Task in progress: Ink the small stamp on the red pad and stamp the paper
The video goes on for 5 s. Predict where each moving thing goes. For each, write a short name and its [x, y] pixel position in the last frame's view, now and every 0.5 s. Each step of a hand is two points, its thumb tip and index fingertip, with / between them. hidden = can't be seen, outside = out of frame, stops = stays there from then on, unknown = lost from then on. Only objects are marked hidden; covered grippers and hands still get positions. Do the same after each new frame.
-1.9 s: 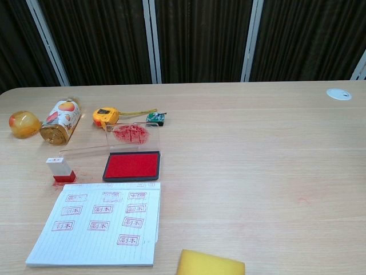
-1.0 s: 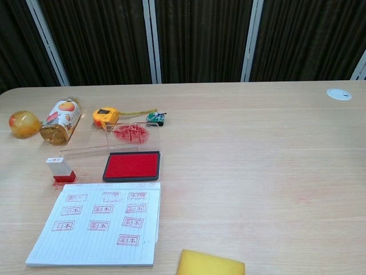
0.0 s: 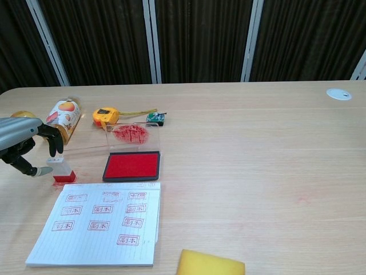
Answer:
small white stamp with red base: [61, 170] [61, 170] [61, 170] [67, 166] [90, 148] [120, 147] [122, 157] [121, 160] [121, 157] [99, 169] [81, 194]
grey and black robot hand: [52, 169]/[61, 152] [55, 171]/[62, 156] [60, 168]/[61, 160] [67, 165]/[67, 157] [90, 146]/[90, 136] [123, 144]/[122, 135] [125, 154]/[124, 147] [126, 160]/[125, 150] [124, 156]/[124, 147] [101, 169]/[103, 159] [81, 197]/[84, 184]

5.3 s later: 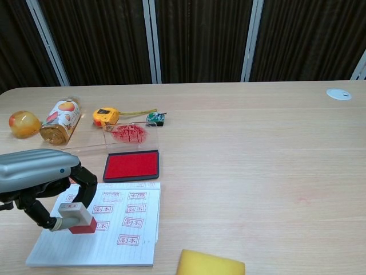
small white stamp with red base: [78, 218] [83, 227] [86, 233] [86, 234] [84, 232] [69, 203] [46, 159] [38, 162] [45, 166] [52, 171] [53, 172]
grey and black robot hand: [78, 221]/[81, 209] [85, 230]/[87, 217] [87, 236]/[90, 223] [89, 239]/[91, 226] [88, 237]/[90, 224] [73, 208]/[75, 195] [49, 162]/[50, 150] [42, 163]/[42, 152] [49, 168]/[49, 158] [55, 173]/[56, 163] [51, 169]/[56, 158]

